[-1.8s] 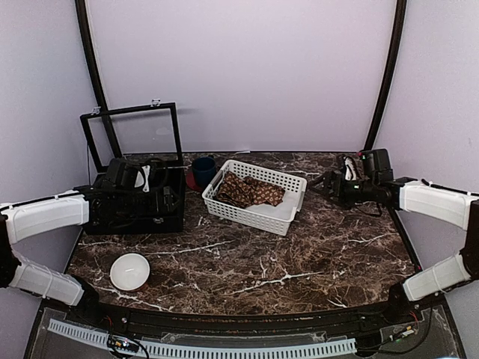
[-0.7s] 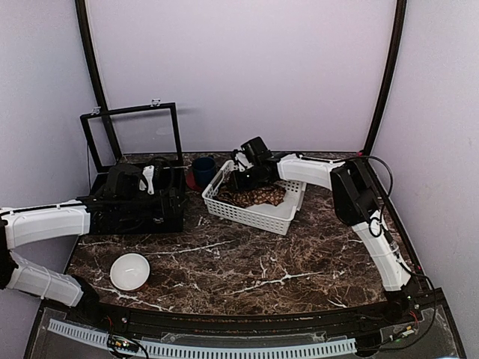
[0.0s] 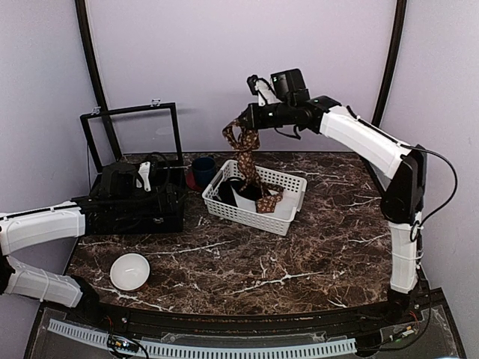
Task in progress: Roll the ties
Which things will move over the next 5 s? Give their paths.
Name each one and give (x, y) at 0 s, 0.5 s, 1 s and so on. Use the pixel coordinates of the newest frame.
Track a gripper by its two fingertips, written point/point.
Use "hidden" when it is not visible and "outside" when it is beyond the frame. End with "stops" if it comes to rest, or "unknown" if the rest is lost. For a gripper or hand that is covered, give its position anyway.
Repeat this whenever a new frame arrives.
brown floral tie: (249, 158) (257, 124) (268, 104) (279, 86) (298, 94) (309, 131) (333, 157) (334, 189) (277, 241) (247, 241) (269, 263)
robot's left gripper: (166, 196)/(188, 194) (166, 195)/(188, 194) (181, 188)/(199, 191) (249, 203)/(263, 223) (277, 194)/(277, 195) (234, 115)/(234, 115) (330, 187)/(330, 187) (263, 214)/(278, 236) (198, 186)/(217, 200) (193, 185)/(212, 198) (216, 209)/(231, 221)
robot's right gripper: (241, 119)/(241, 119) (253, 70)/(253, 70) (266, 1)/(266, 1) (272, 2)/(272, 2) (297, 5)/(297, 5) (323, 37)/(323, 37) (359, 77)/(359, 77) (298, 122)/(298, 122) (228, 193)/(228, 193) (267, 213)/(267, 212) (291, 260)/(308, 254)

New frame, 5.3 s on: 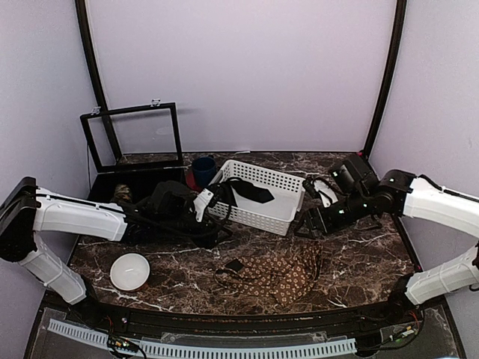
brown floral tie: (281, 274) (281, 274) (281, 275) (282, 272) (295, 258) (319, 257) (315, 259) (271, 254) (274, 258) (283, 258) (287, 258)
robot's left gripper: (220, 224)/(232, 234) (213, 260)/(220, 266) (204, 248)/(213, 254) (201, 238)/(209, 244) (232, 250)/(243, 265) (248, 258)/(257, 270) (204, 237)/(204, 237) (166, 187)/(166, 187) (197, 210)/(197, 210) (240, 220)/(240, 220) (222, 227)/(233, 246)
robot's right gripper: (296, 233)/(313, 228) (254, 256)/(265, 247) (237, 270)/(246, 258) (243, 252)/(243, 252) (318, 185)/(318, 185) (379, 179)/(379, 179) (398, 185)/(398, 185) (386, 216)/(386, 217) (364, 217)/(384, 236) (326, 209)/(338, 219) (309, 210)/(319, 214)

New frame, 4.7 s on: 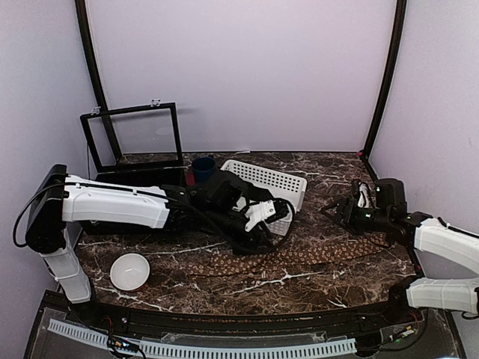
brown floral tie: (288, 257) (286, 259) (284, 261) (283, 260) (275, 253) (281, 248) (313, 247) (317, 249) (318, 251) (313, 252) (302, 253)
robot's left gripper: (270, 234)/(273, 246) (189, 201)/(206, 214) (158, 192)/(178, 196) (157, 192)/(177, 195) (156, 189)/(176, 192) (173, 198)/(188, 204) (219, 244)/(227, 256) (268, 249)/(274, 260) (279, 258)/(281, 262) (259, 251)/(259, 251) (193, 246)/(193, 246)
robot's right gripper: (322, 211)/(333, 219) (267, 219)/(279, 218) (183, 267)/(194, 256) (187, 280)/(192, 273) (188, 252)/(188, 252) (255, 150)/(255, 150) (321, 175)/(321, 175) (333, 194)/(333, 194) (338, 209)/(344, 210) (332, 214)/(348, 218) (330, 215)/(344, 219)

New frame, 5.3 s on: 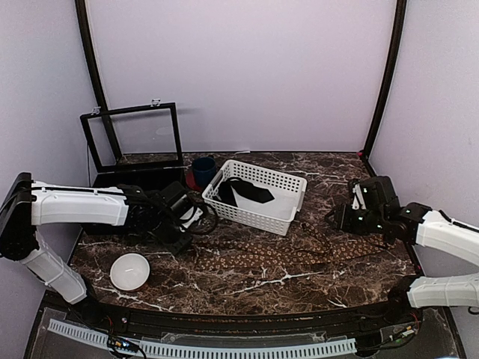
brown floral tie: (296, 253) (294, 253) (292, 253) (292, 249) (293, 240) (296, 232) (298, 228) (285, 239) (278, 244) (272, 246) (266, 247)
robot's left gripper: (182, 239)/(188, 245) (229, 219)/(239, 231) (227, 217)/(238, 229) (212, 211)/(224, 223) (227, 203)/(234, 217) (229, 203)/(236, 218) (245, 219)/(250, 235) (280, 171)/(280, 197) (290, 190)/(290, 190) (257, 168)/(257, 168) (238, 158)/(238, 158)
robot's right gripper: (327, 217)/(340, 220) (320, 219)/(332, 221) (307, 229)/(318, 230) (315, 193)/(315, 193) (313, 159)/(313, 159) (319, 133)/(319, 133) (321, 136)/(321, 136) (283, 154)/(283, 154) (277, 188)/(277, 188) (292, 163)/(292, 162) (271, 191)/(277, 201)

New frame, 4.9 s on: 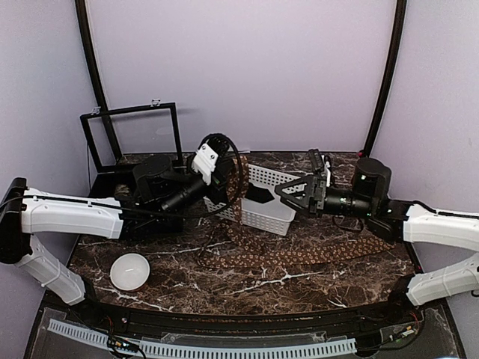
brown floral tie: (266, 247) (266, 247) (266, 247) (266, 247) (266, 247) (266, 247) (266, 247) (283, 251) (288, 254) (286, 253) (263, 253)
robot's left gripper: (237, 158)/(237, 158) (239, 159)/(239, 159) (238, 159)/(238, 159) (238, 158)/(238, 158) (238, 159)/(238, 159) (239, 159)/(239, 159) (238, 158)/(239, 159) (235, 205)/(236, 209) (269, 230)/(271, 247) (243, 254)/(245, 259) (210, 240)/(217, 256)
robot's right gripper: (276, 189)/(281, 199) (247, 191)/(253, 199) (245, 175)/(247, 181) (247, 172)/(250, 180) (243, 186)/(243, 186) (237, 189)/(237, 191) (234, 193)/(234, 193) (287, 204)/(287, 204) (305, 254)/(305, 254) (298, 251)/(298, 251) (281, 250)/(281, 250)

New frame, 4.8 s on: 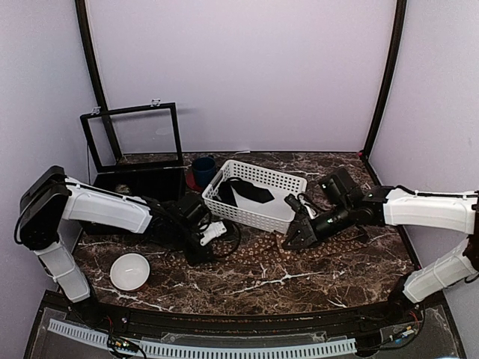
brown floral tie: (266, 251) (258, 258) (258, 259) (258, 260) (258, 260) (263, 257) (272, 253) (276, 253) stops
robot's left gripper: (212, 256)/(214, 260) (244, 213)/(247, 236) (263, 245)/(259, 270) (269, 262)/(267, 271) (269, 262)/(267, 271) (265, 250)/(265, 250) (265, 230)/(265, 230) (270, 225)/(270, 225) stops
robot's right gripper: (284, 247)/(284, 247) (277, 263)/(277, 263) (272, 276)/(272, 276) (272, 276)/(272, 276) (272, 278)/(272, 278) (277, 247)/(282, 240) (278, 224)/(285, 224) (276, 217)/(280, 218) stops

